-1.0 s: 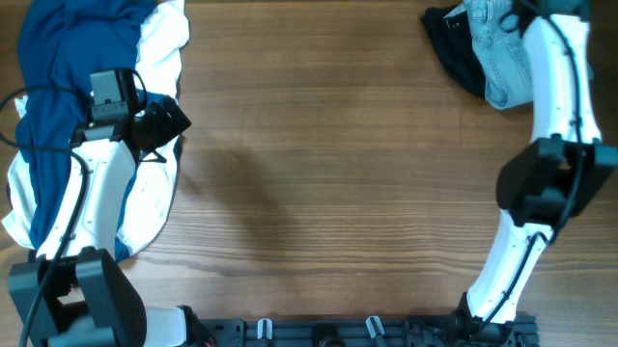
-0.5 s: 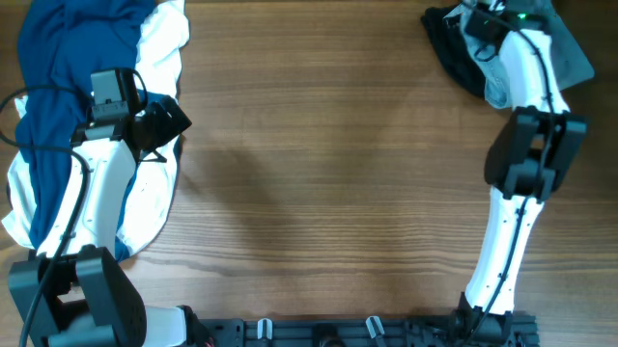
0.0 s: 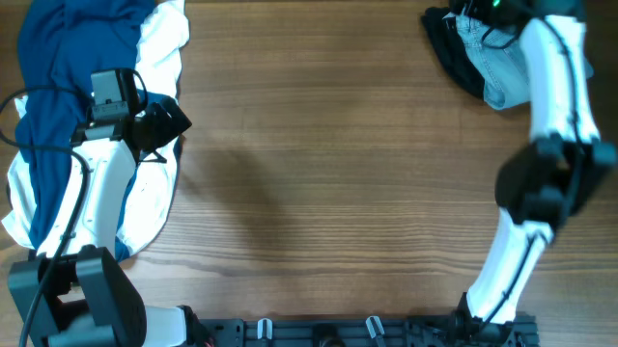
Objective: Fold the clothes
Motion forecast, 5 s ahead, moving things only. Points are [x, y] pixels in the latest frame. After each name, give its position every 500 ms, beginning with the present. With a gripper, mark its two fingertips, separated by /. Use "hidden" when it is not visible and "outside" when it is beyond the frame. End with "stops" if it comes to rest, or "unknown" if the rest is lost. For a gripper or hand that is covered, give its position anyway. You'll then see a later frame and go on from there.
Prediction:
robot's left gripper: [144, 146]/[181, 118] [144, 146]/[181, 118] [144, 146]/[181, 118] [144, 146]/[181, 118] [144, 146]/[182, 119] [144, 146]/[182, 119] [143, 143]/[180, 115] [122, 158]/[166, 138] [141, 191]/[184, 175] stops
robot's right gripper: outside/[487, 6] outside/[486, 19] [517, 6]/[554, 58] [478, 135]/[516, 154] [456, 171]/[500, 180] [451, 173]/[498, 178] stops

